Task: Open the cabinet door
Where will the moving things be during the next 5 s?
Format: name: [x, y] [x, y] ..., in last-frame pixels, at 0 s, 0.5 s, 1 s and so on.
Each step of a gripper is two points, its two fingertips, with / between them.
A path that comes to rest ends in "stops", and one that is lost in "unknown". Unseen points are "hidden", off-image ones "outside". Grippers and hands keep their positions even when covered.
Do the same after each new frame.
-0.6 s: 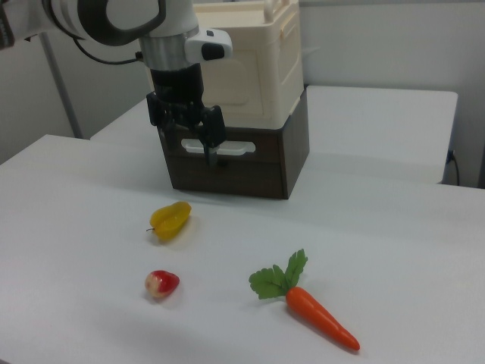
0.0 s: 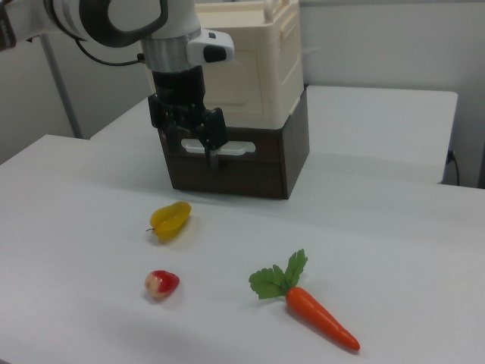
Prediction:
gripper: [213, 165]/[177, 151] [213, 169]/[178, 155] [213, 174]/[178, 160] [219, 173]/[184, 160] [241, 133]/[207, 122] [206, 98]/[174, 90] [192, 94]/[160, 89] [182, 89]/[156, 85] [170, 90]/[161, 88] [169, 88]/[164, 88] [165, 93]/[160, 92]

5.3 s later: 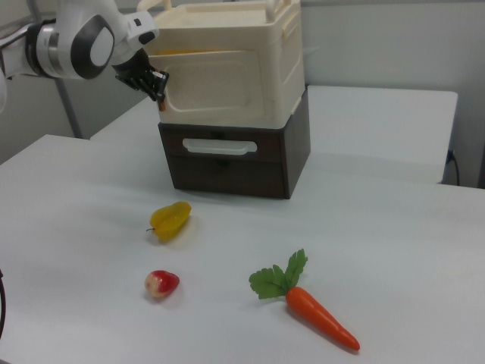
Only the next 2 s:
cream cabinet door with orange handle: [208, 85] [221, 91] [234, 97] [245, 102] [253, 104]
gripper: [163, 98]/[158, 98] [191, 127]/[179, 125] [216, 155]/[185, 149] [224, 153]/[189, 143] [207, 154]/[173, 144]

